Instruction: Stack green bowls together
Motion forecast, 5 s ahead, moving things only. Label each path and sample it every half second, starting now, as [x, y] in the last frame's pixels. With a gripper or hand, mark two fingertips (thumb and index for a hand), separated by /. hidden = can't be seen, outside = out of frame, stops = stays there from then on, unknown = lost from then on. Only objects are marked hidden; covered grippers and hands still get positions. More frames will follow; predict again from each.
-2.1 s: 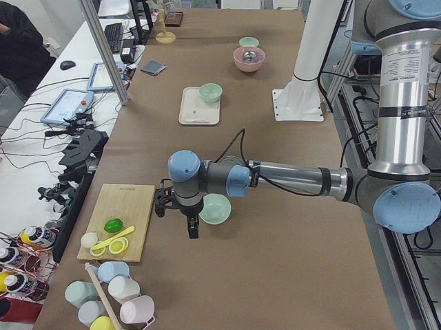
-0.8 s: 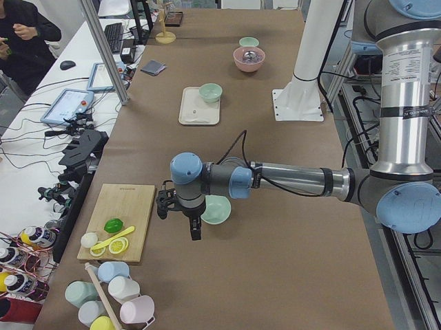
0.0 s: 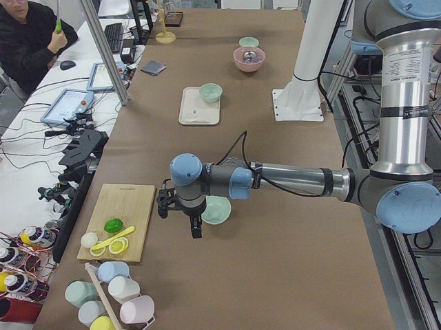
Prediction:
light green bowl: [214, 209] [214, 209] [214, 209] [214, 209] [214, 209] hidden hidden hidden [209, 181] hidden hidden
green-handled reacher tool: [59, 14] [72, 23] [82, 30] [86, 33] [89, 37] [88, 39] [86, 40] stops
hand on the left: [56, 31]/[63, 33] [67, 38]/[74, 41] [74, 44]/[80, 47] [72, 47]/[78, 51] [70, 50]/[75, 54] [62, 51]/[67, 55] [54, 52]/[58, 55] [52, 52]/[56, 54] [58, 52]/[62, 51] [57, 52]/[61, 53] [49, 55]/[53, 57]
hand on the right: [52, 62]/[49, 67] outside outside outside [64, 47]/[70, 50] [66, 44]/[71, 47] [67, 41]/[72, 42] [66, 41]/[70, 42] [60, 45]/[65, 46] [57, 47]/[61, 50] [52, 49]/[55, 54]
robot's left gripper: [198, 234]/[197, 210] [192, 231]/[193, 207] [186, 230]/[188, 207] [182, 228]/[185, 205] [199, 230]/[203, 209] [210, 234]/[214, 214] [213, 230]/[215, 220] [218, 218]/[218, 217] [200, 185]/[200, 184] [193, 132]/[193, 131] [204, 106]/[204, 105]
robot's right gripper: [217, 4]/outside [216, 4]/outside [216, 4]/outside [216, 4]/outside [216, 4]/outside [217, 4]/outside [217, 4]/outside [217, 4]/outside [219, 6]/[220, 2] [226, 14]/[226, 9] [233, 23]/[233, 19]

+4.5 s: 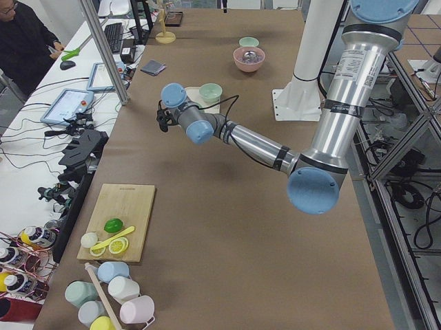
light green bowl: [249, 43] [249, 43] [249, 43] [248, 43] [248, 43] [247, 43] [243, 39] [240, 36] [236, 33] [226, 28] [211, 23]
smartphone: [52, 50] [49, 56] [45, 61] [43, 61] [41, 62] [40, 63] [44, 59] stops
hand on the left: [56, 52]/[61, 53] [49, 55]/[52, 58] [41, 58]/[45, 62] [39, 59]/[43, 62] [37, 59]/[41, 63] [35, 59]/[39, 63] [40, 60]/[44, 63] stops
hand on the right: [57, 47]/[61, 50] [52, 49]/[55, 54] [47, 52]/[49, 58] [46, 54]/[46, 60] [44, 57]/[43, 63] [45, 58]/[42, 64] [72, 33]/[76, 35] [67, 40]/[71, 41] outside outside outside
robot's left gripper: [193, 129]/[193, 129] [205, 105]/[205, 104] [210, 99]/[210, 98] [211, 99]/[211, 98] [211, 99]/[211, 98] [213, 100]/[212, 99] [216, 97]/[216, 96] [212, 95]/[212, 94] [211, 98]/[211, 95] [209, 98]/[206, 84] [193, 101]/[189, 84]
robot's right gripper: [226, 14]/[226, 10] [233, 24]/[233, 20] [238, 33]/[238, 29] [244, 40]/[244, 36] [247, 43]/[247, 39] [247, 42]/[247, 42] [244, 38]/[244, 37] [241, 36]/[241, 36] [239, 35]/[239, 35] [229, 27]/[229, 27] [214, 24]/[214, 24]

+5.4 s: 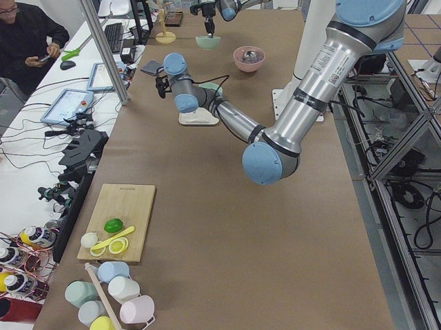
light green bowl: [207, 42] [209, 57] [210, 71] [211, 80] [210, 82] stops
robot's left gripper: [188, 105]/[184, 88] [188, 107]/[183, 90] [188, 109]/[183, 92] [188, 110]/[183, 93] [188, 110]/[183, 93] [187, 110]/[183, 93] [181, 116]/[178, 98] [160, 157]/[165, 138] [150, 202]/[159, 181] [162, 236]/[171, 214] [166, 242]/[175, 219]
robot's right gripper: [212, 43]/[212, 43] [218, 68]/[218, 68] [214, 77]/[215, 76] [215, 79]/[215, 79] [214, 81]/[214, 81] [210, 81]/[213, 79] [195, 61]/[200, 58] [189, 37]/[190, 29] [198, 20]/[198, 12] [212, 11]/[213, 4] [217, 8]/[218, 2]

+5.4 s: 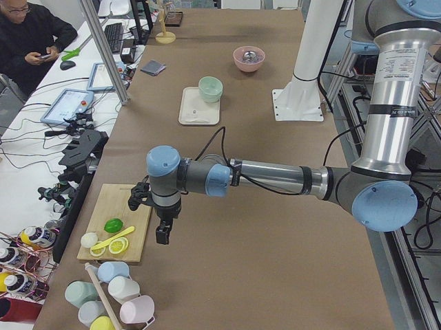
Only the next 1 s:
robot's left gripper: [166, 242]/[175, 219] [170, 232]/[177, 209] [171, 230]/[177, 206]

